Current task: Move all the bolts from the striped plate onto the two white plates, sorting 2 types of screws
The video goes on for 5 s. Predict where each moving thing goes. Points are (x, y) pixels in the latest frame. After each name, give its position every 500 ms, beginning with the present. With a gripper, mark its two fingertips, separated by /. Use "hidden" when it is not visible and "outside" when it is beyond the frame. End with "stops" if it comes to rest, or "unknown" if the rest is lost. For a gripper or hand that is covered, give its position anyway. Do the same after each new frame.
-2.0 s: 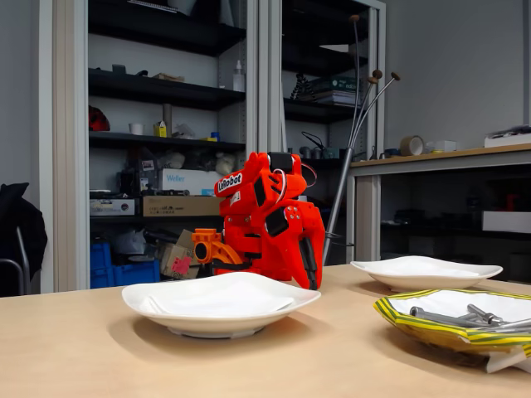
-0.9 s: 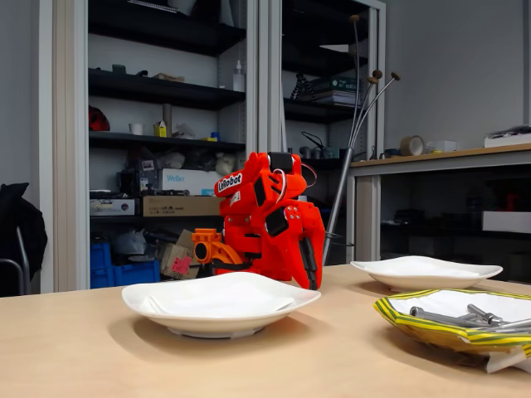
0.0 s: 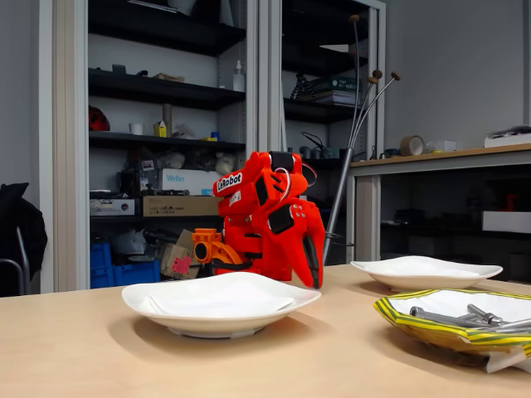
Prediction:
long steel bolt: (450, 319) (450, 319) (450, 319) (450, 319) (449, 319) (449, 315) (438, 282) (383, 264) (275, 290) (210, 306) (209, 306)
long steel bolt: (459, 320) (459, 320) (459, 320) (459, 320) (458, 320) (452, 315) (438, 283) (390, 265) (298, 289) (236, 306) (227, 308)
short steel bolt: (485, 315) (485, 315) (485, 315) (485, 315) (484, 315) (495, 319) (501, 322) stops
gripper: (317, 292)/(317, 292) (330, 216)/(327, 214) (391, 229)/(374, 221) (435, 283)/(437, 282) (438, 318)/(444, 319) (430, 333)/(431, 333) (433, 299)/(433, 299) (330, 242)/(330, 242) (225, 265)/(225, 265) (265, 287)/(251, 290) (398, 271)/(394, 268)

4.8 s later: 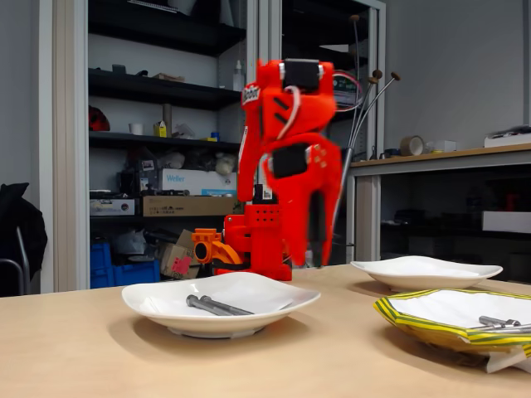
short shiny steel bolt: (485, 329) (485, 329) (485, 329) (485, 329) (484, 329) (475, 328) (467, 325) (469, 326) (470, 326) (465, 276) (462, 246)
gripper: (327, 272)/(317, 271) (448, 287)/(449, 283) (471, 312)/(473, 310) (483, 338)/(484, 338) (482, 340)/(482, 340) (469, 332)/(468, 333) (480, 315)/(476, 316) (474, 329)/(471, 330) (474, 340)/(474, 340) (472, 280)/(472, 280) (449, 249)/(449, 249)

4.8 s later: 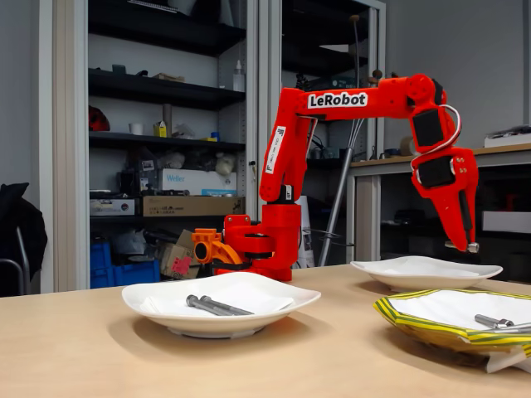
short steel bolt: (494, 322) (494, 322) (494, 322) (494, 322) (494, 322) (493, 321) (487, 304) (460, 236) (436, 248) (439, 275) (439, 275)
gripper: (466, 249)/(466, 249) (442, 255)/(434, 259) (502, 246)/(494, 248) (518, 289)/(501, 295) (507, 314)/(491, 319) (511, 333)/(502, 337) (488, 318)/(488, 318) (465, 231)/(465, 231) (421, 245)/(420, 245) (477, 226)/(471, 226) (515, 279)/(519, 274)

